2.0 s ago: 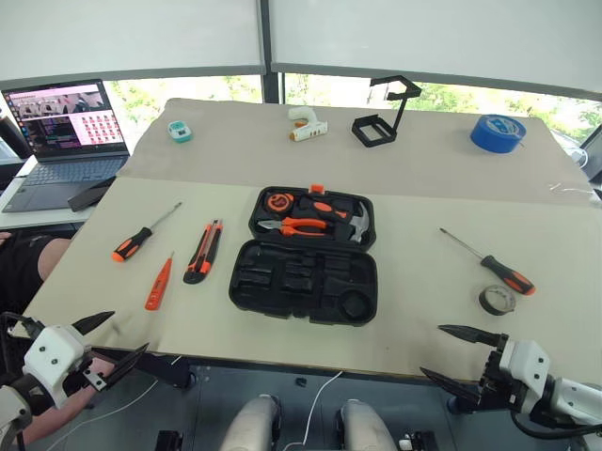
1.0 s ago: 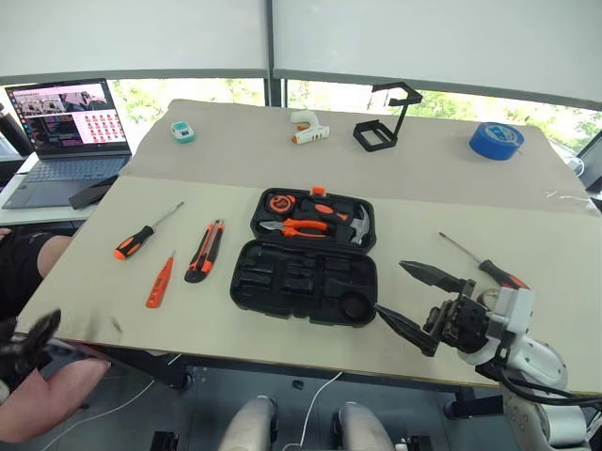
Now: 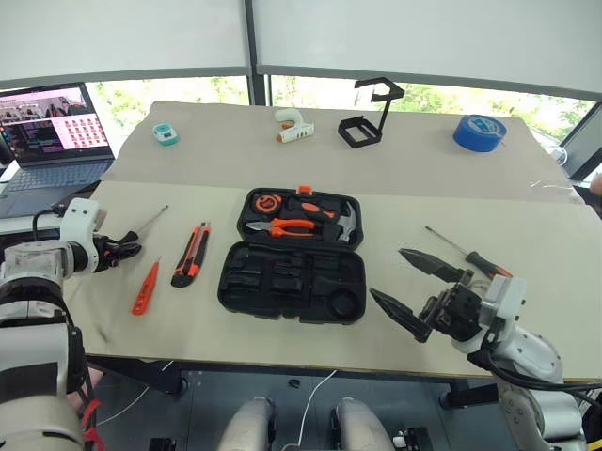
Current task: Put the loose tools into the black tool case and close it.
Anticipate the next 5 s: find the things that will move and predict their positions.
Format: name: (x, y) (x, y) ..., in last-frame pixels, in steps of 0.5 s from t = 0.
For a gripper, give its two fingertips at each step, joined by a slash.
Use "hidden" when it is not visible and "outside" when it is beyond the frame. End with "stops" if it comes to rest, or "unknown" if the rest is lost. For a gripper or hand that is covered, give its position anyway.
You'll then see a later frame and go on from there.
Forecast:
black and orange screwdriver: (127, 240) (201, 195) (280, 255) (266, 255) (272, 255) stops
black and orange screwdriver: (480, 263) (492, 269) (478, 261) (482, 263) (482, 263) (485, 264) (488, 266) (483, 263) (485, 259) (487, 255) (450, 256)
orange voltage tester pen: (147, 288) (157, 282) hidden hidden hidden hidden hidden (153, 288) stops
small dark tape roll: (481, 295) (492, 301) (480, 293) (483, 295) hidden hidden (490, 298) (485, 294) stops
left gripper: (134, 239)/(142, 247) (206, 193)/(203, 203) (274, 250)/(273, 260) (262, 251)/(262, 260) (281, 230)/(286, 249) (283, 250)/(282, 256) (285, 225)/(297, 246) (210, 297)/(218, 341) (241, 290)/(248, 337) (276, 277)/(283, 328) (274, 271)/(284, 320)
right gripper: (398, 250)/(369, 288) (409, 254)/(379, 291) (424, 252)/(395, 289) (423, 247)/(393, 285) (415, 256)/(388, 293) (411, 256)/(384, 292) (473, 260)/(438, 286) (600, 359)/(550, 366) (565, 321)/(532, 327) (520, 282)/(507, 289) (467, 265)/(463, 273)

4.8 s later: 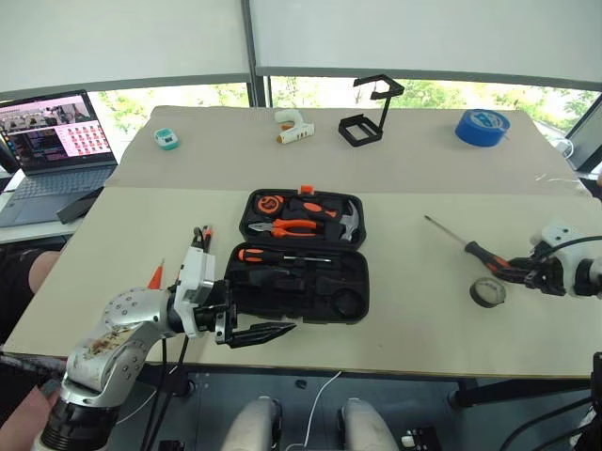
black and orange screwdriver: (481, 253) (405, 260) (329, 267) (325, 268) (321, 269) stops
orange voltage tester pen: (152, 288) (153, 285) (154, 283) (150, 285) (145, 287) (144, 288) (144, 289) stops
left gripper: (290, 272)/(296, 325) (251, 269)/(266, 312) (212, 266)/(236, 300) (216, 267)/(240, 301) (217, 266)/(242, 300) (219, 268)/(244, 301) (218, 271)/(243, 304) (218, 271)/(243, 304) (169, 287)/(201, 310) (108, 318)/(146, 327) (122, 307)/(150, 310)
right gripper: (497, 265)/(492, 272) (424, 265)/(420, 275) (351, 265)/(349, 277) (339, 256)/(337, 268) (325, 245)/(324, 256) (306, 266)/(305, 271) (298, 260)/(298, 265) (295, 259)/(295, 264) (327, 240)/(322, 256) (371, 233)/(361, 269) (364, 239)/(357, 287)

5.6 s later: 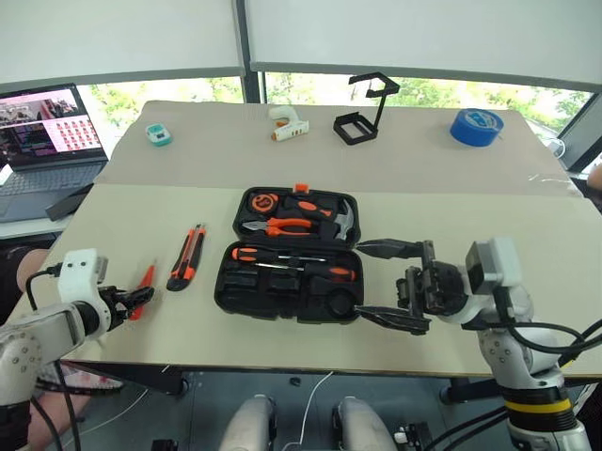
orange voltage tester pen: (143, 291) (184, 284) (236, 276) (268, 272) stops
left gripper: (139, 292)/(154, 290) (181, 283)/(186, 286) (230, 273)/(231, 280) (262, 266)/(260, 277) (270, 259)/(267, 282) (276, 254)/(274, 283) (268, 265)/(266, 275) (266, 269)/(264, 274) (144, 278)/(175, 292) (96, 273)/(141, 282) (165, 262)/(196, 261)
right gripper: (356, 246)/(352, 308) (367, 252)/(362, 309) (383, 263)/(377, 314) (393, 270)/(385, 316) (393, 267)/(384, 313) (392, 263)/(383, 308) (391, 253)/(379, 296) (390, 252)/(378, 296) (408, 266)/(395, 310) (393, 248)/(380, 292) (374, 238)/(360, 283)

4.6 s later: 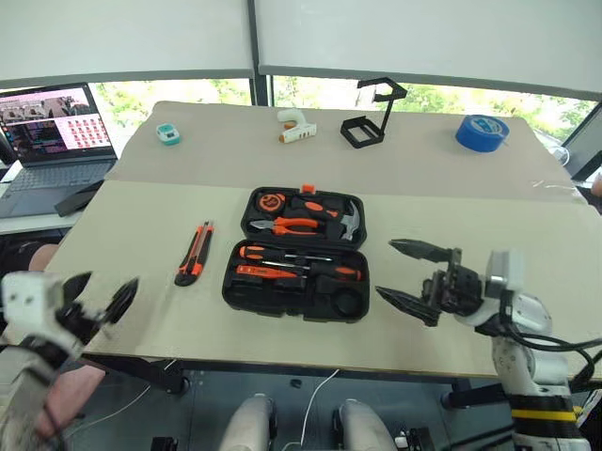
orange and black utility knife: (194, 255) (188, 257) (202, 250) (258, 287) (274, 298) (278, 301) (282, 302) (286, 300) stops
left gripper: (91, 272)/(138, 278) (183, 259)/(211, 256) (198, 244)/(212, 261) (252, 281)/(252, 300) (268, 275)/(265, 300) (274, 251)/(270, 286) (276, 285)/(274, 296) (285, 296)/(284, 301) (297, 288)/(295, 293) stops
right gripper: (388, 242)/(375, 287) (371, 237)/(357, 282) (383, 244)/(370, 290) (392, 263)/(383, 310) (395, 269)/(386, 316) (395, 269)/(385, 315) (393, 264)/(381, 309) (390, 267)/(378, 312) (391, 265)/(378, 310) stops

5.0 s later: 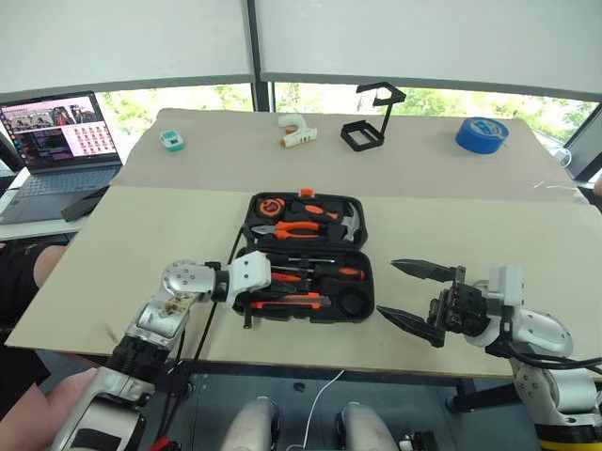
black tool case: (303, 258) (302, 258) (298, 258) (296, 259) (295, 258) (292, 258) (296, 258) (300, 258) (296, 257) (305, 259) (316, 266)
black and orange screwdriver: (277, 259) (277, 259) (274, 259) (271, 260) (270, 260) (266, 260) (270, 260) (275, 259) (270, 259) (277, 261) (288, 266)
black and orange screwdriver: (326, 272) (325, 272) (322, 272) (320, 272) (319, 272) (316, 272) (321, 272) (325, 272) (321, 271) (328, 272) (339, 281)
orange voltage tester pen: (273, 277) (272, 277) (269, 277) (266, 279) (265, 279) (261, 280) (266, 279) (271, 279) (266, 279) (274, 281) (284, 287)
orange and black utility knife: (288, 302) (287, 302) (284, 301) (282, 302) (280, 302) (277, 303) (282, 303) (287, 303) (282, 303) (290, 305) (299, 313)
small dark tape roll: (486, 294) (485, 295) (482, 292) (481, 293) (464, 290) (394, 278) (373, 290) (357, 300) (351, 300) (359, 303) (371, 314)
left gripper: (296, 288)/(295, 293) (267, 255)/(277, 287) (220, 281)/(228, 325) (271, 275)/(279, 322) (285, 274)/(294, 323) (271, 275)/(282, 321) (261, 281)/(274, 326) (238, 275)/(258, 315) (213, 245)/(214, 249) (243, 245)/(245, 249) (243, 249)/(249, 256)
right gripper: (390, 262)/(376, 306) (448, 267)/(425, 302) (572, 340)/(530, 362) (508, 284)/(485, 310) (457, 290)/(451, 301) (390, 281)/(385, 292) (367, 288)/(366, 307) (354, 306)/(357, 343) (371, 258)/(368, 268) (361, 249)/(360, 256) (391, 250)/(386, 257)

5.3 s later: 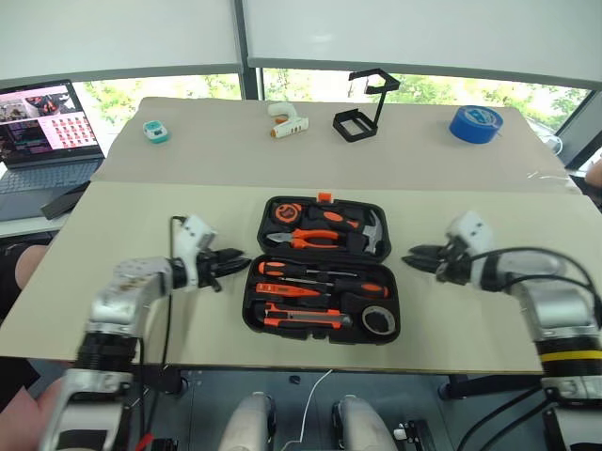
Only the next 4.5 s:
black tool case: (323, 271) (321, 270) (321, 269) (321, 265) (320, 272) (321, 304) (322, 316) (316, 311) (315, 293) (314, 274)
black and orange screwdriver: (294, 270) (293, 269) (293, 269) (293, 269) (289, 278) (287, 288) hidden hidden hidden hidden
orange voltage tester pen: (290, 290) (288, 290) (289, 290) (289, 290) (286, 298) (283, 310) hidden hidden hidden hidden
orange and black utility knife: (304, 318) (303, 317) (303, 316) (304, 315) (305, 323) (303, 336) hidden hidden hidden hidden
left gripper: (244, 252)/(252, 260) (236, 240)/(245, 248) (251, 235)/(255, 242) (259, 231)/(259, 237) (242, 246)/(245, 251) (217, 269)/(226, 280) (204, 286)/(215, 302) (233, 314)/(233, 319) (232, 279)/(232, 284) (232, 245)/(232, 249)
right gripper: (408, 250)/(401, 258) (409, 239)/(399, 248) (392, 238)/(386, 245) (378, 235)/(377, 241) (384, 242)/(382, 248) (407, 272)/(401, 285) (417, 309)/(409, 326) (382, 345)/(381, 350) (383, 316)/(382, 320) (384, 288)/(383, 291)

